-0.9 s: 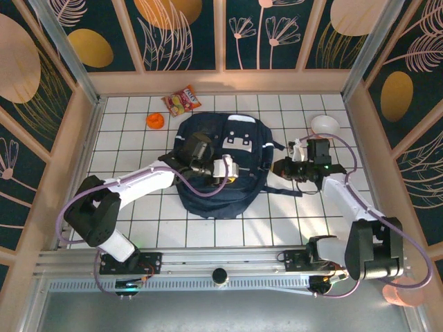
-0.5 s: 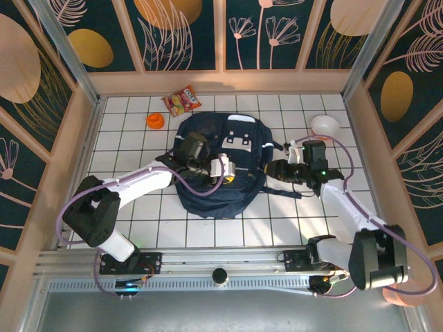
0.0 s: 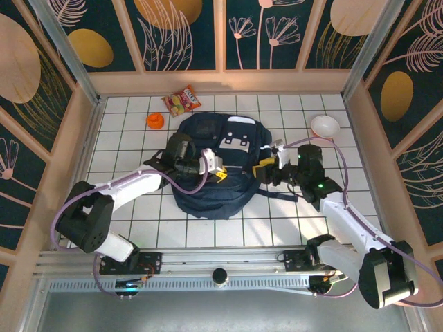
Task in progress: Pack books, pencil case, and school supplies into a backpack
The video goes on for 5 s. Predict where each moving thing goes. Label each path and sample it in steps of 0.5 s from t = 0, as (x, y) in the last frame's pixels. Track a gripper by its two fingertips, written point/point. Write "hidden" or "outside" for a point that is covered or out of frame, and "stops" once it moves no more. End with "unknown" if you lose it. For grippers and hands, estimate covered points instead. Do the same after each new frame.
navy backpack: (221, 165) (220, 165) (220, 165) (220, 165) (219, 165) (220, 162) (221, 161) (224, 154) (228, 146) stops
robot's left gripper: (227, 174)/(227, 175) (224, 173)/(224, 174) (224, 174)/(224, 174) (224, 174)/(224, 174) (224, 171)/(224, 173) (218, 157)/(222, 171) (190, 161)/(203, 165) (194, 169)/(206, 169) (209, 164)/(222, 163) (143, 140)/(169, 135) (113, 166)/(140, 159)
robot's right gripper: (253, 168)/(260, 163) (245, 175)/(249, 166) (241, 175)/(242, 171) (246, 170)/(246, 170) (247, 164)/(247, 164) (250, 158)/(256, 154) (238, 168)/(241, 168) (241, 174)/(243, 174) (263, 160)/(265, 161) (288, 123)/(311, 129) (303, 156)/(327, 159)

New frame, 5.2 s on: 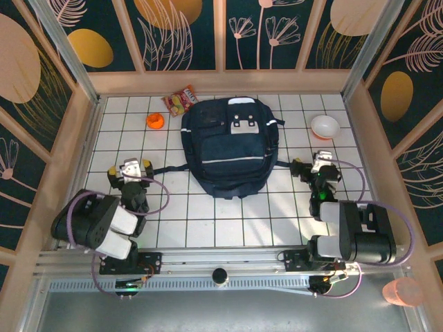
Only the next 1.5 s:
robot's left gripper: (117, 166)/(143, 160) (112, 152)/(137, 146) stops
robot's right gripper: (299, 159)/(323, 161) (295, 154)/(318, 154) (297, 149)/(321, 150) (297, 149)/(321, 150)

